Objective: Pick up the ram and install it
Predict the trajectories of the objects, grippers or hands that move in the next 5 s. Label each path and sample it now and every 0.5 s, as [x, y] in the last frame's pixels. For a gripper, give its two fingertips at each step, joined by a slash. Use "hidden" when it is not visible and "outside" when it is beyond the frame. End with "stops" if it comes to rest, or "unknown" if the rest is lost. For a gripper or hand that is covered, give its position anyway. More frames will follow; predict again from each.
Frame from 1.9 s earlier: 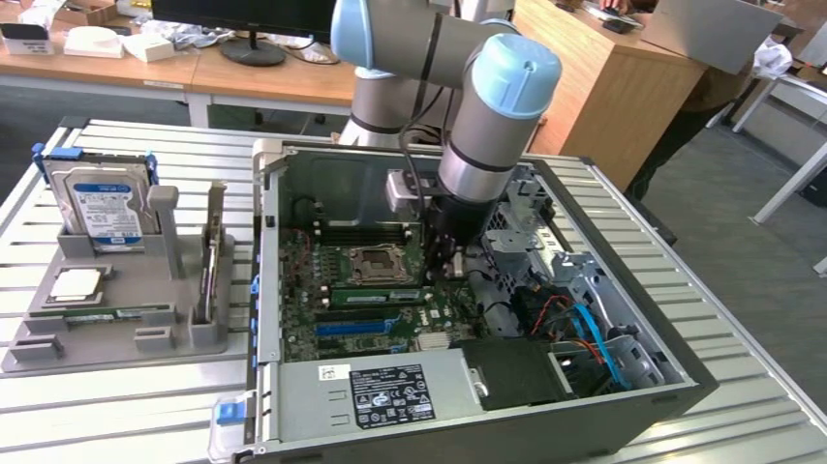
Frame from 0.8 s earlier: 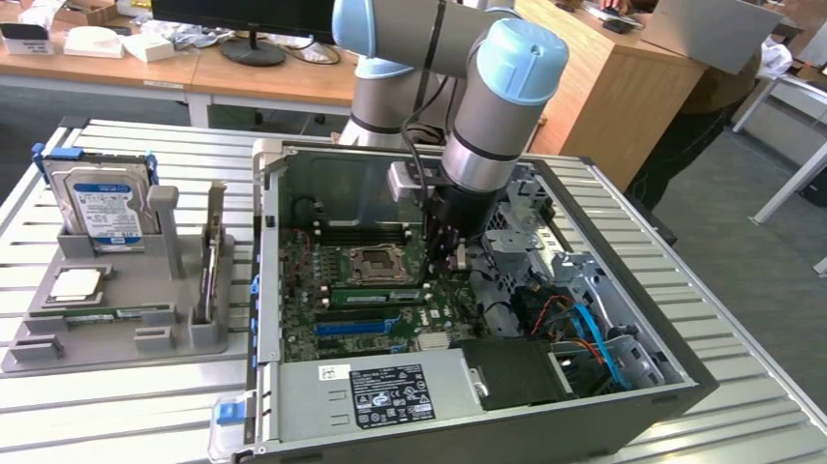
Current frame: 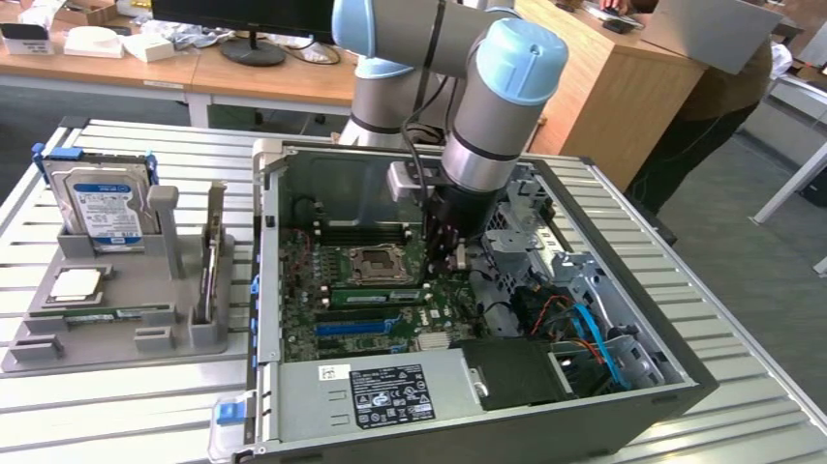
black robot gripper: [429, 280]/[429, 276] [421, 280]/[421, 276] [413, 280]/[413, 276] [404, 280]/[404, 276] [396, 281]/[396, 277] [388, 281]/[388, 277] [380, 281]/[380, 277] [373, 281]/[373, 277] [368, 281]/[368, 277] stops

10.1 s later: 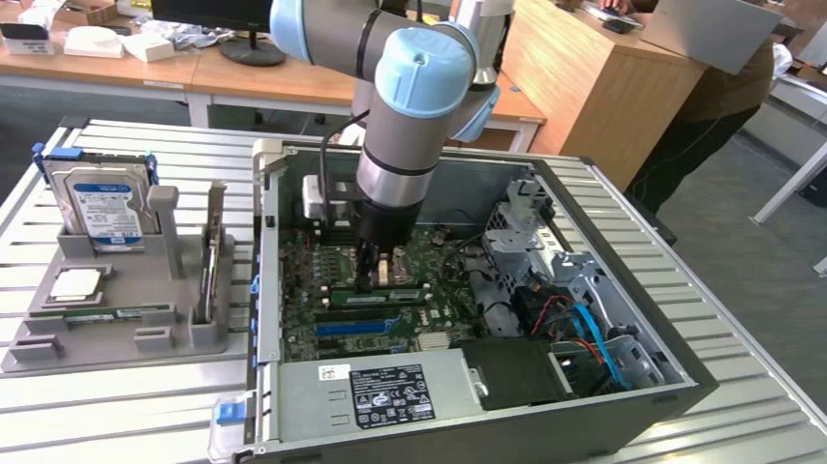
black robot gripper: [362, 293]/[362, 289] [362, 293]/[362, 289] [362, 293]/[362, 289] [362, 293]/[362, 289] [362, 293]/[362, 289] [362, 293]/[362, 289] [362, 292]/[362, 288] [363, 289]/[363, 285] [364, 283]/[364, 279] [367, 275]/[367, 272] [369, 268]/[369, 264]

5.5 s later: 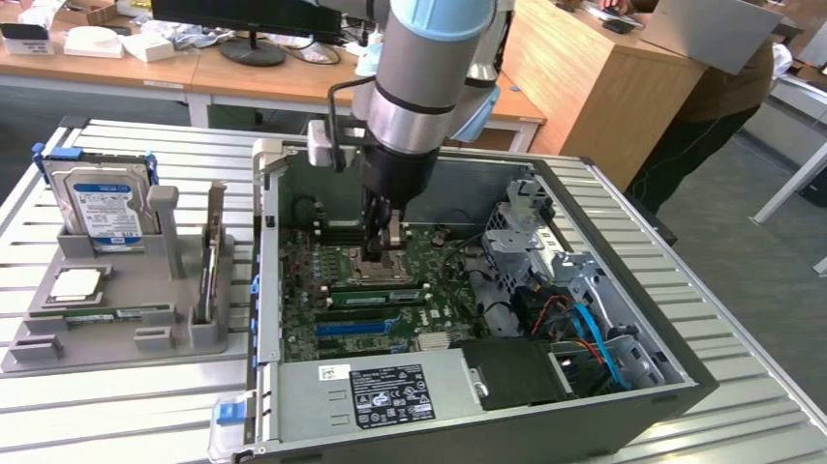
black robot gripper: [371, 260]/[371, 256] [373, 253]/[373, 249] [375, 245]/[375, 241] [377, 237]/[377, 233] [379, 229]/[379, 226] [380, 225]/[380, 221] [380, 223]/[380, 219] [381, 223]/[381, 219] [385, 223]/[385, 219] [390, 223]/[390, 219] [399, 223]/[399, 219]

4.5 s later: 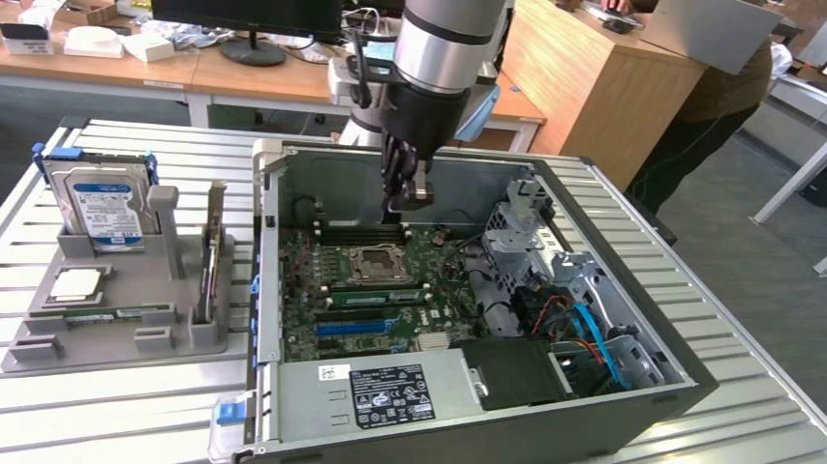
black robot gripper: [390, 223]/[390, 219] [399, 223]/[399, 219] [407, 223]/[407, 219] [414, 223]/[414, 219] [420, 223]/[420, 219] stops

